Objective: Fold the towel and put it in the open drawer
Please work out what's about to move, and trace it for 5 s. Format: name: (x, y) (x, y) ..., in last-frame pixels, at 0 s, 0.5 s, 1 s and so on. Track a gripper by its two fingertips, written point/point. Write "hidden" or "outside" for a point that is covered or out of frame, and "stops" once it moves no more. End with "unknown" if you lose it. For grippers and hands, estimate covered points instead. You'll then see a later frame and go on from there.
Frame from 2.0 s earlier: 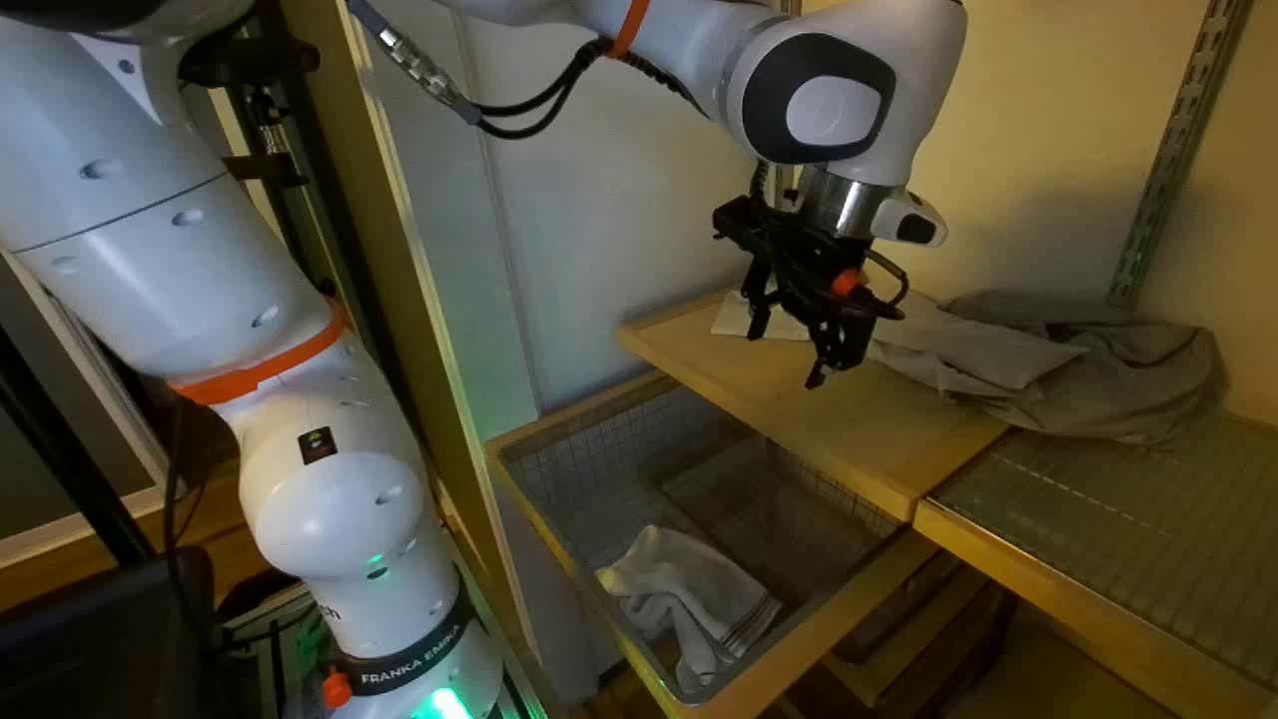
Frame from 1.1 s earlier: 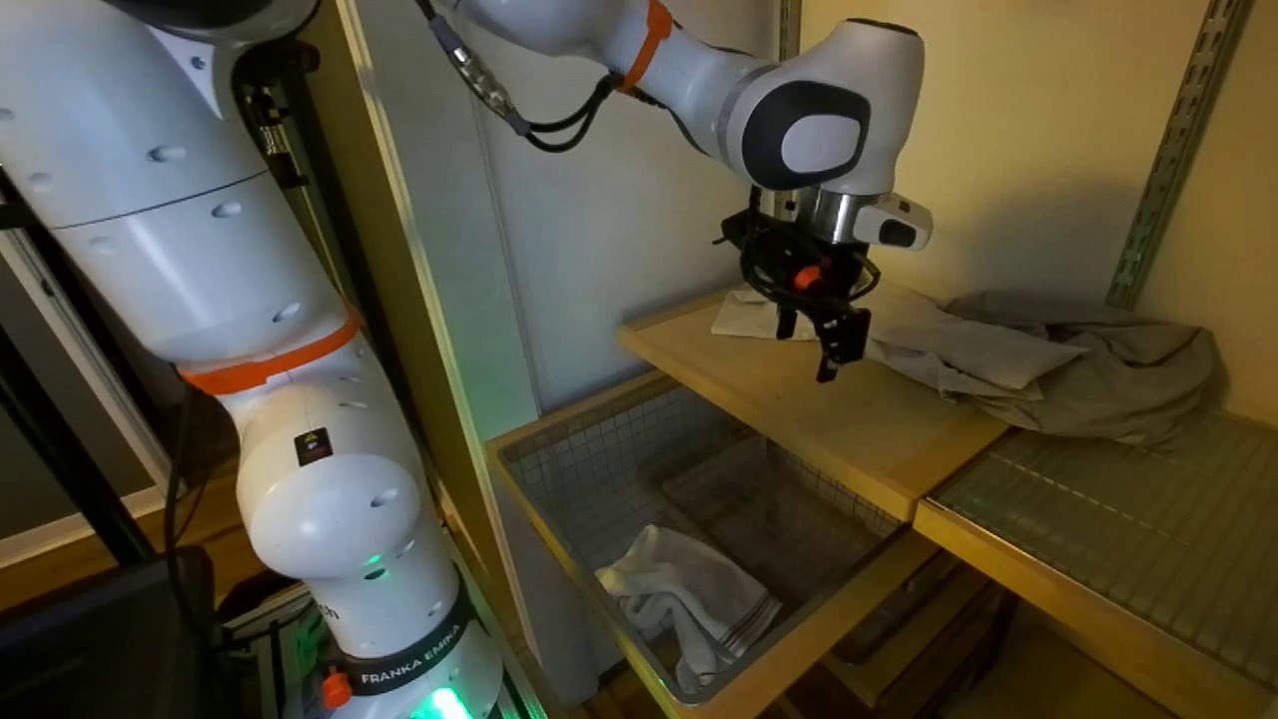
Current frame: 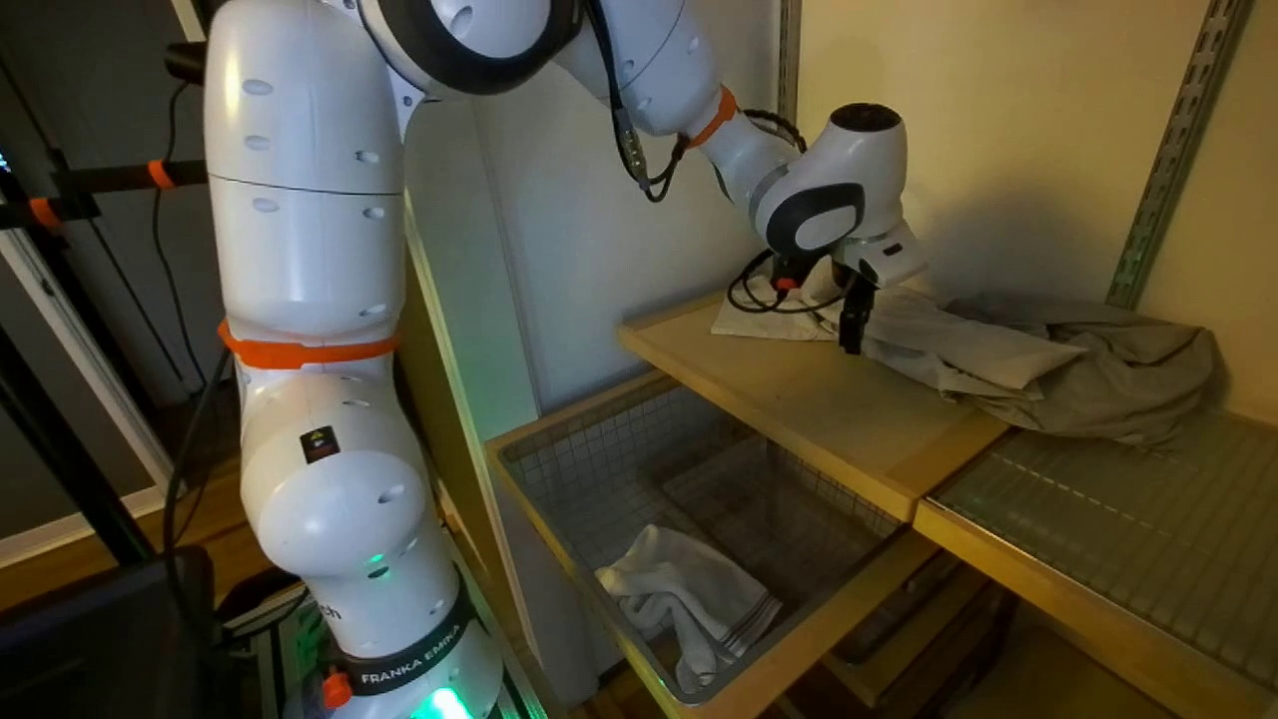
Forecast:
white towel: (899, 334) (899, 334) (899, 334) (904, 343) (889, 342) (854, 268) (899, 213) (874, 300) (861, 324) (861, 344) (861, 352)
gripper: (853, 351)/(864, 310) (841, 341)/(861, 300) (846, 339)/(855, 322) (855, 344)/(856, 343) (849, 299)/(850, 298) (881, 137)/(882, 136) (920, 73)/(921, 71) (859, 197)/(860, 196) (837, 264)/(837, 263) (851, 318)/(851, 317) (850, 344)/(845, 331)

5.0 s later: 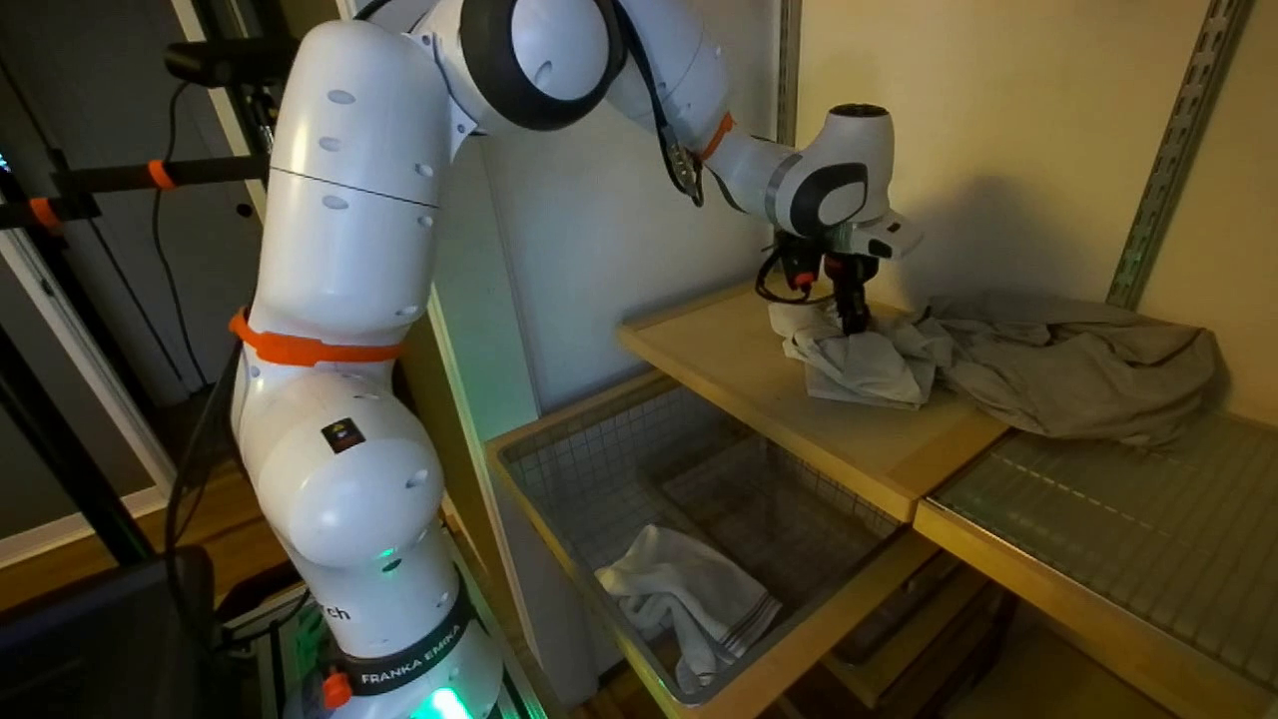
white towel: (861, 352) (859, 352) (857, 352) (858, 353) (853, 346) (848, 338) (847, 335) (832, 345) (791, 364) (737, 383) (700, 403)
gripper: (850, 344)/(845, 331) (880, 321)/(863, 296) (858, 333)/(833, 312) (847, 374)/(829, 343) (834, 360)/(827, 322) (818, 343)/(813, 302) (821, 346)/(819, 326) (816, 347)/(815, 343) (764, 321)/(763, 317) (710, 293)/(708, 288) (699, 304)/(696, 299)

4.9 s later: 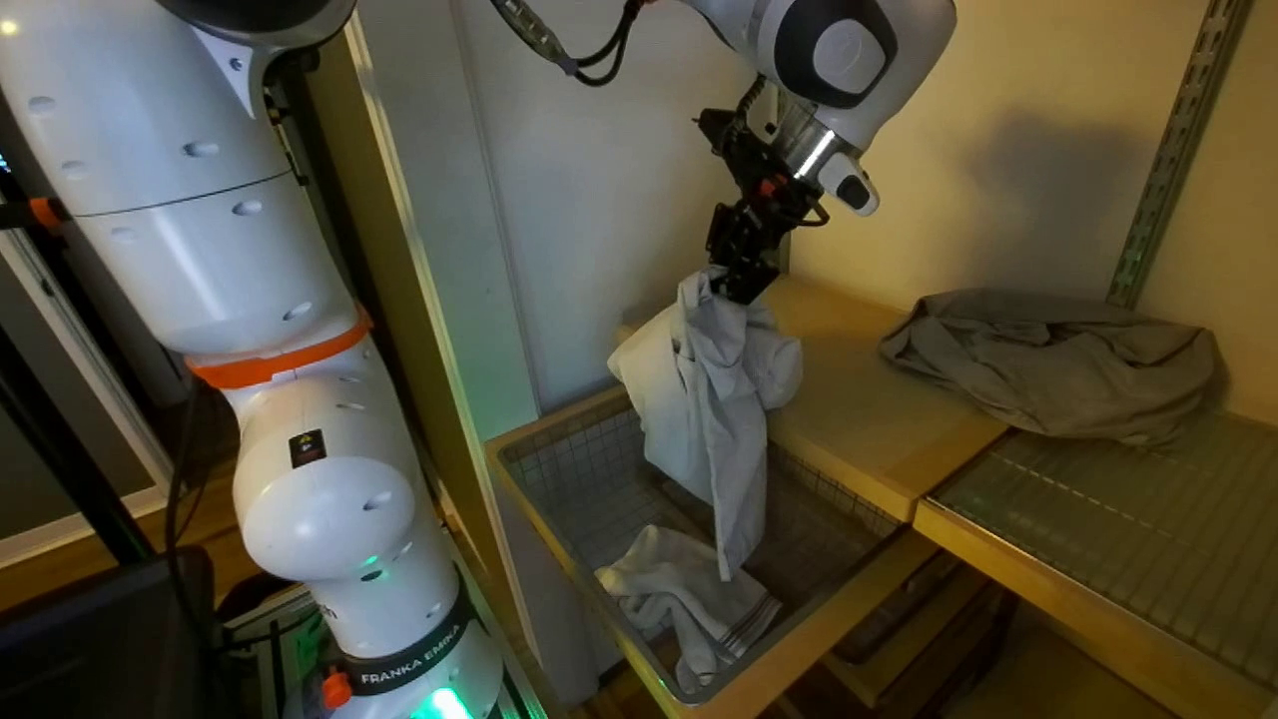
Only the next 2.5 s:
white towel: (707, 399) (659, 428) (661, 533) (666, 547) (671, 560) (675, 571)
gripper: (704, 301)/(702, 296) (658, 322)/(655, 317) (662, 361)/(649, 343) (703, 362)/(666, 326) (795, 302)/(740, 278) (848, 278)/(791, 259)

